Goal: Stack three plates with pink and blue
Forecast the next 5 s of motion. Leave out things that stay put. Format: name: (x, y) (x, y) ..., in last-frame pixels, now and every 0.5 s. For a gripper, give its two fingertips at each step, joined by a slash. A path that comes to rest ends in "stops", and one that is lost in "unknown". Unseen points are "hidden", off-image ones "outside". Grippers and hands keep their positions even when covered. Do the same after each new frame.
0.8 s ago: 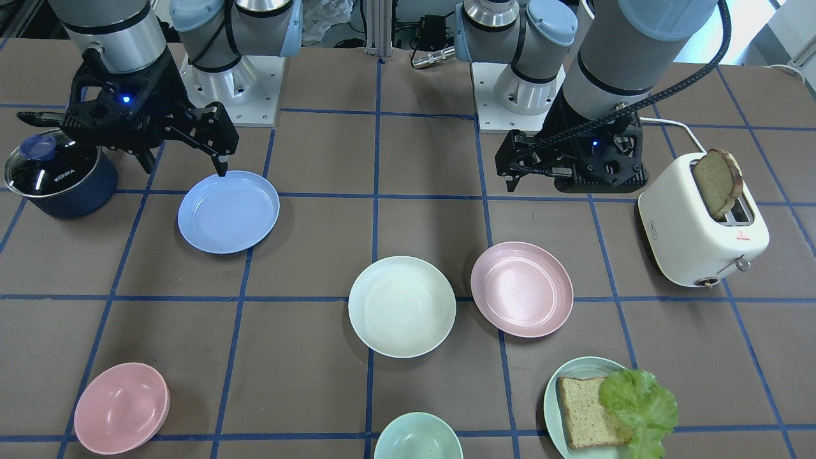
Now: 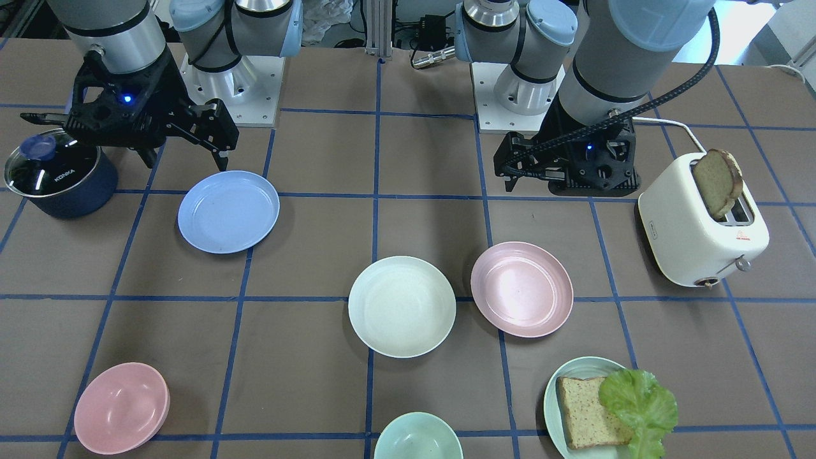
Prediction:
pink plate: (522, 289) (522, 289) (522, 289) (523, 290) (525, 291) (521, 302) (486, 298) (424, 287) (398, 296) (399, 302) (402, 305)
blue plate: (228, 212) (228, 212) (228, 212) (228, 212) (228, 212) (228, 212) (228, 212) (226, 217) (219, 222) stops
robot's left gripper: (572, 188)/(511, 188) (550, 225)/(494, 223) (503, 249)/(456, 244) (499, 279)/(459, 273) (485, 286)/(473, 285) (483, 294)/(478, 294) (446, 297)/(443, 297) (371, 285)/(368, 285) (355, 290)/(346, 291) (387, 303)/(342, 302) (451, 284)/(393, 281)
robot's right gripper: (222, 167)/(157, 164) (197, 182)/(140, 176) (173, 188)/(122, 183) (191, 197)/(147, 191) (202, 201)/(163, 194) (208, 210)/(170, 203) (206, 211)/(180, 207) (191, 210)/(184, 209) (179, 210)/(177, 210) (157, 206)/(155, 206) (171, 218)/(170, 218)

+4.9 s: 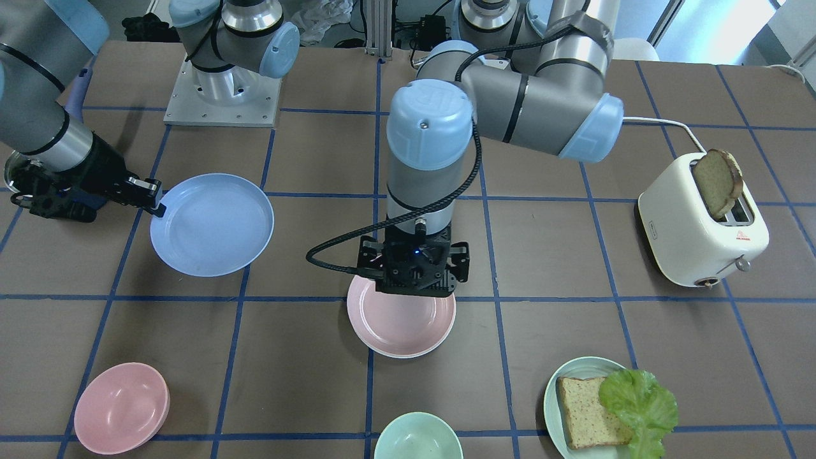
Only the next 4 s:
blue plate: (212, 224) (267, 247) (323, 270) (378, 292) (396, 301) stops
robot's left gripper: (442, 291)/(383, 289) (495, 215)/(435, 213) (532, 162)/(472, 164) (537, 171)/(477, 173) (540, 171)/(479, 173) (547, 171)/(485, 173) stops
robot's right gripper: (164, 214)/(162, 214) (228, 240)/(226, 239) (299, 260)/(297, 259) (338, 268)/(336, 267) (345, 278)/(332, 273) (289, 286)/(240, 277) (181, 223)/(119, 219) (217, 172)/(154, 166) (208, 172)/(142, 164)

